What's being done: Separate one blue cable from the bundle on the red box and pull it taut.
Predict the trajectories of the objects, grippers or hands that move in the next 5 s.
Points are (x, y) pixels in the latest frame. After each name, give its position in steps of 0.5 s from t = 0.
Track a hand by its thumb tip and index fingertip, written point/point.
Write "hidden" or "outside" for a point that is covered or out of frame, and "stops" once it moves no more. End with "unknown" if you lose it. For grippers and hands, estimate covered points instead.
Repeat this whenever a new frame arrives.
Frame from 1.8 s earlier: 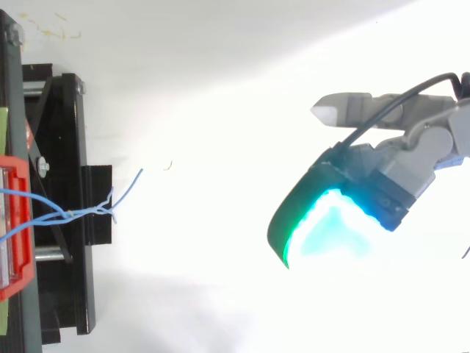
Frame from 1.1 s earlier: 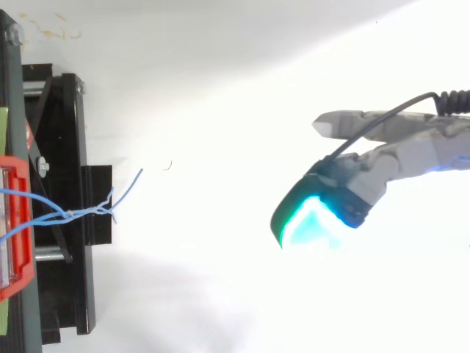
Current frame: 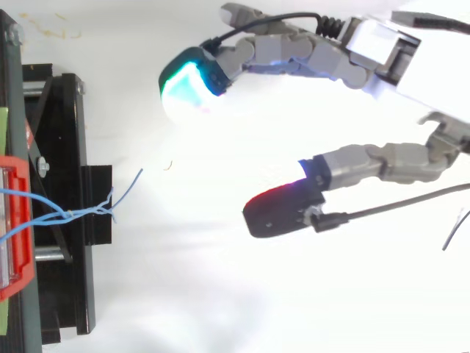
blue cable: (75, 213) (75, 213) (75, 213) (75, 213) (75, 213) (75, 213) (75, 213) (75, 214) (75, 213) (75, 223) (80, 240)
tied pair of blue cables: (62, 211) (62, 211) (62, 211) (62, 211) (62, 211) (62, 211) (62, 211) (62, 213) (62, 213) (63, 221) (73, 246)
robot hand: (244, 195)/(176, 118) (203, 215)/(147, 144) (172, 224)/(123, 157) (148, 226)/(102, 160) (130, 227)/(92, 170) (122, 230)/(92, 183) (120, 237)/(90, 195) (112, 242)/(77, 201) (116, 233)/(79, 196) (116, 257)/(72, 221) (118, 282)/(82, 252)

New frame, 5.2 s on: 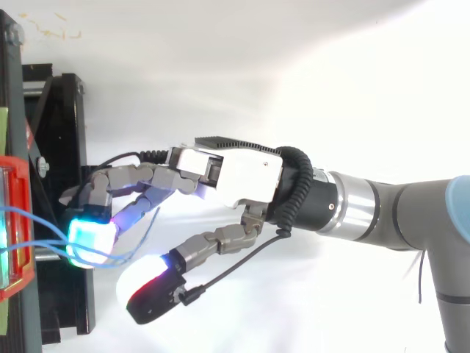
blue cable: (82, 248) (84, 252) (94, 263) (98, 275) (101, 274) (104, 271) (107, 272) (111, 274) (113, 274) (114, 276) (115, 272)
tied pair of blue cables: (78, 258) (84, 265) (94, 288) (95, 298) (95, 298) (97, 294) (100, 298) (100, 302) (106, 305) stops
robot hand: (119, 292)/(88, 265) (119, 293)/(90, 272) (117, 313)/(87, 291) (109, 315)/(94, 304) (110, 311)/(100, 304) (113, 307)/(108, 302) (115, 313)/(111, 303) (118, 319)/(115, 305) (118, 321)/(116, 307) (120, 328)/(117, 308) (114, 310)/(117, 306)

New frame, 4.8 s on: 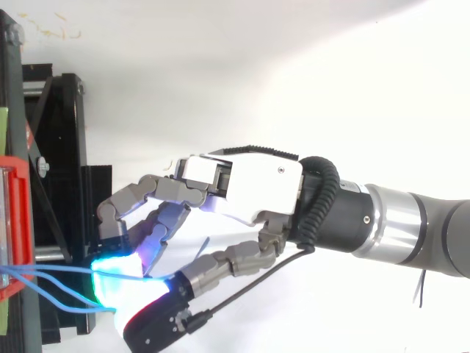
blue cable: (115, 275) (115, 268) (121, 268) (126, 268) (131, 270) (133, 264) (130, 245) (128, 238) (129, 239) (132, 244) (133, 248)
tied pair of blue cables: (107, 308) (107, 303) (108, 300) (108, 297) (84, 280) (60, 263) (63, 259) (66, 258) (71, 256) (72, 260) (75, 261)
robot hand: (117, 321)/(117, 307) (109, 293)/(116, 304) (112, 288)/(122, 298) (116, 284)/(128, 293) (117, 286)/(130, 292) (123, 280)/(136, 283) (137, 254)/(152, 258) (142, 244)/(159, 249) (143, 248)/(159, 249) (145, 259)/(157, 250) (153, 261)/(165, 252)

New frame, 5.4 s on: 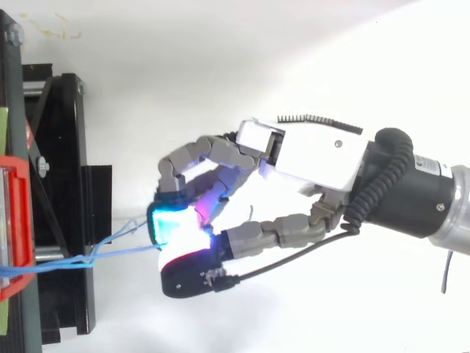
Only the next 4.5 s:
blue cable: (134, 251) (163, 272) stops
robot hand: (161, 261)/(173, 254) (208, 288)/(221, 278) (216, 288)/(227, 278) stops

